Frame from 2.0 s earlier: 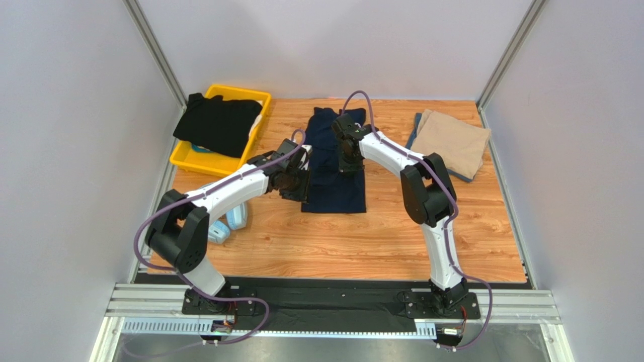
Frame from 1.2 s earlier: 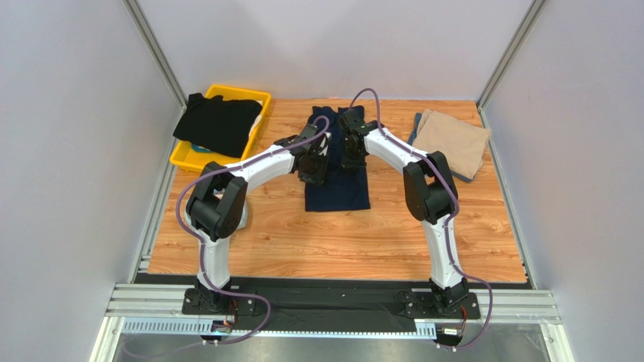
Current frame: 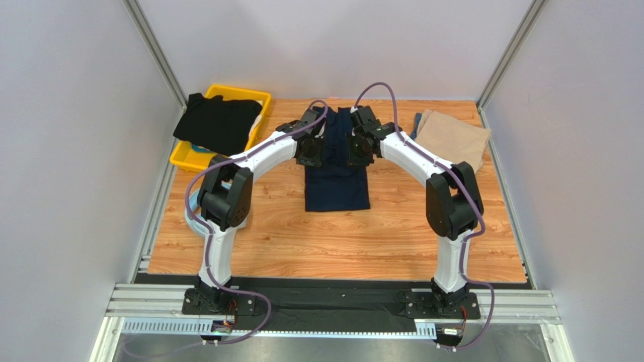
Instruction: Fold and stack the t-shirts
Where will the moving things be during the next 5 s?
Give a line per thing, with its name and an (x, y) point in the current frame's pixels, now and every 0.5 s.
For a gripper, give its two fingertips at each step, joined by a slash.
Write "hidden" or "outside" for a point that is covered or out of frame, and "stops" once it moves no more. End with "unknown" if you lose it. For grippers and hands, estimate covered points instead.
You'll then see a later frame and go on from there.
navy t-shirt: (337, 160) (337, 160) (337, 160) (337, 160) (339, 159) (339, 159) (334, 167) (325, 178) stops
robot's left gripper: (310, 164)/(318, 166) (303, 163)/(312, 164) (301, 179)/(308, 180) (311, 184)/(318, 184) (316, 186)/(323, 187) (317, 187)/(324, 188) (312, 194)/(320, 195) (293, 213)/(305, 214) (284, 223)/(297, 223) (290, 227)/(302, 226) (295, 225)/(306, 225)
robot's right gripper: (348, 166)/(352, 167) (336, 180)/(340, 180) (336, 173)/(338, 173) (338, 168)/(340, 168) (349, 167)/(350, 167) (352, 166)/(356, 166) (372, 158)/(381, 158) (363, 188)/(377, 191) (354, 197)/(367, 200) (344, 205)/(356, 206) (336, 208)/(348, 209)

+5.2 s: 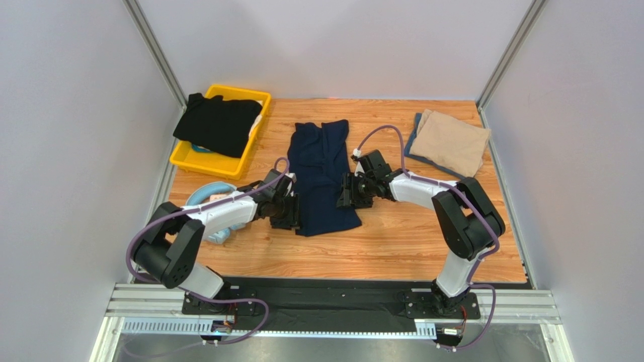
navy t-shirt: (323, 179) (323, 179) (323, 179) (323, 179) (323, 179) (323, 179) (325, 182) (328, 189) (330, 187) (334, 174) (337, 165)
robot's left gripper: (292, 228)/(302, 227) (284, 233)/(296, 231) (282, 230)/(293, 227) (285, 227)/(294, 222) (290, 223)/(299, 218) (296, 221)/(304, 217) (306, 221)/(310, 220) (299, 227)/(299, 227) (297, 214)/(297, 214) (309, 177)/(309, 177) (316, 163)/(316, 163)
robot's right gripper: (337, 208)/(348, 209) (337, 208)/(348, 209) (337, 208)/(349, 209) (338, 208)/(348, 209) (338, 208)/(349, 209) (338, 208)/(348, 209) (343, 211)/(345, 211) (344, 227)/(344, 227) (345, 223)/(345, 223) (341, 205)/(341, 205) (346, 192)/(347, 192)

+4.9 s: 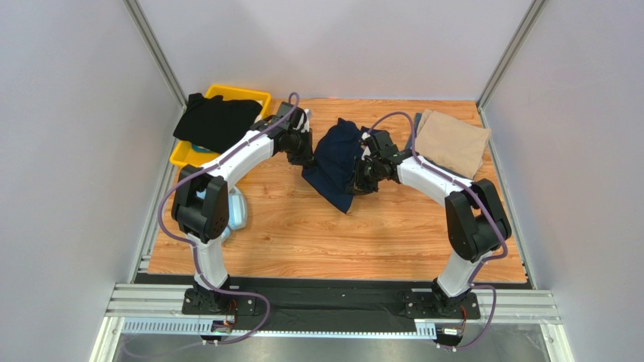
navy t-shirt: (337, 164) (338, 168) (334, 189) (335, 192) (339, 199) (339, 196) (339, 183) (341, 175) (345, 169) (344, 161) (341, 152)
robot's left gripper: (315, 165)/(315, 165) (307, 184)/(307, 184) (307, 226)/(307, 226) (309, 232)/(310, 232) (313, 237)/(313, 237) (308, 236)/(308, 236) (310, 204)/(310, 204) (316, 180)/(316, 180) (327, 159)/(327, 159) (328, 145)/(328, 145) (317, 145)/(324, 145)
robot's right gripper: (346, 194)/(347, 194) (346, 201)/(349, 202) (354, 232)/(364, 234) (350, 239)/(360, 241) (352, 254)/(352, 254) (353, 242)/(353, 242) (360, 209)/(360, 209) (366, 190)/(366, 190) (368, 176)/(369, 176) (366, 168)/(369, 168) (362, 146)/(369, 148)

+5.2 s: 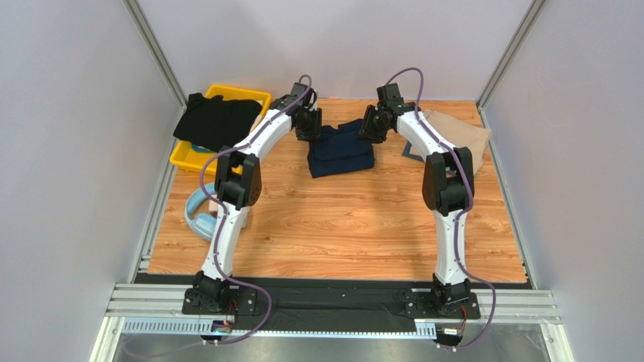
navy t-shirt: (340, 150) (338, 148) (338, 148) (338, 147) (339, 159) (339, 174) (336, 189) stops
robot's left gripper: (314, 141)/(323, 140) (300, 150)/(310, 149) (328, 159)/(338, 160) (332, 160)/(342, 161) (333, 168)/(341, 169) (336, 193)/(344, 196) (328, 213)/(335, 215) stops
robot's right gripper: (358, 138)/(365, 141) (355, 133)/(360, 139) (352, 121)/(357, 128) (354, 138)/(361, 145) (371, 144)/(379, 149) (374, 166)/(384, 171) (350, 192)/(361, 195) (339, 206)/(350, 208) (340, 204)/(351, 206) (340, 198)/(351, 199) (347, 197)/(347, 197)

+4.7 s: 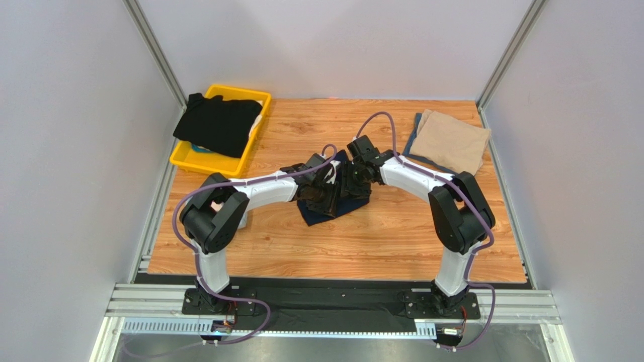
robot's left gripper: (328, 214)/(335, 215) (328, 214)/(335, 215) (327, 217)/(333, 218) (326, 220)/(332, 221) (323, 223)/(332, 226) (307, 184)/(319, 187) (311, 181)/(322, 184) (320, 192)/(330, 194) (316, 193)/(326, 196) (303, 177)/(313, 178) (296, 183)/(305, 184)
robot's right gripper: (341, 196)/(351, 197) (348, 195)/(348, 195) (343, 166)/(343, 166) (333, 161)/(333, 161) (327, 171)/(334, 172) (346, 140)/(355, 142) (344, 184)/(352, 185) (340, 190)/(347, 191) (340, 195)/(346, 196) stops

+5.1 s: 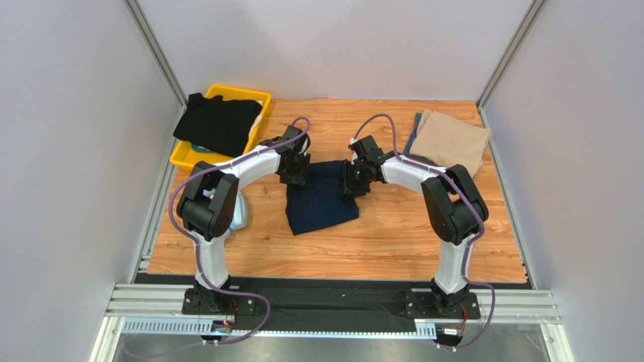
navy t-shirt: (322, 196) (319, 206) (325, 209) (325, 209) (327, 208) stops
robot's left gripper: (294, 184)/(304, 185) (289, 192)/(298, 192) (286, 171)/(297, 171) (312, 181)/(312, 181) (307, 196)/(307, 196) (304, 197)/(306, 197) (293, 196)/(304, 196) (299, 214)/(310, 213) (304, 215)/(314, 212) (312, 215)/(320, 212) (313, 215)/(322, 213)
robot's right gripper: (340, 197)/(345, 198) (342, 210)/(342, 210) (349, 178)/(352, 178) (348, 188)/(348, 188) (353, 192)/(353, 192) (354, 193)/(354, 193) (364, 184)/(376, 184) (353, 206)/(364, 207) (347, 209)/(356, 209) (345, 206)/(354, 206) (359, 203)/(379, 203)

